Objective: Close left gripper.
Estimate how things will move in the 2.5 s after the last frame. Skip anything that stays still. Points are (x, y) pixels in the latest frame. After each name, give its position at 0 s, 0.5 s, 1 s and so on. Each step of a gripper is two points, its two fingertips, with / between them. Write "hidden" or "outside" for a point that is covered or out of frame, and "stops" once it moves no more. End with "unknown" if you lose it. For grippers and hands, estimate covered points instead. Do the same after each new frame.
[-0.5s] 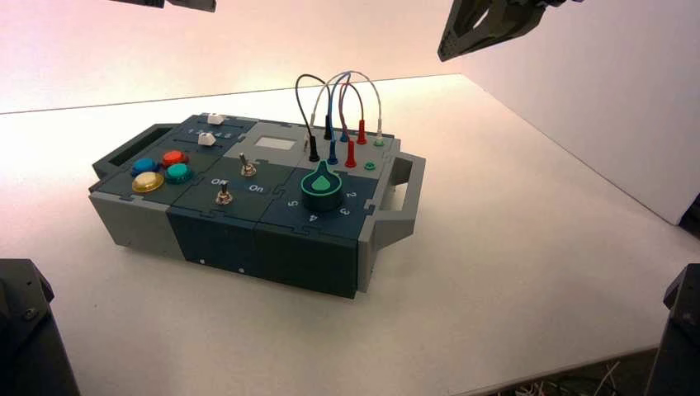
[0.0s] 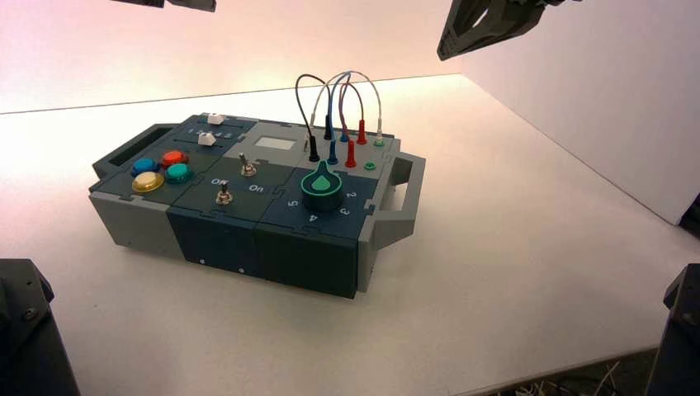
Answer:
robot's left gripper: outside/(226, 6) outside/(226, 6) outside outside (189, 20)/(191, 20) unknown
robot's right gripper: (451, 46)/(451, 46) (451, 45)/(451, 45) (444, 43)/(444, 43) (440, 39)/(440, 39) (429, 75)/(429, 75) unknown

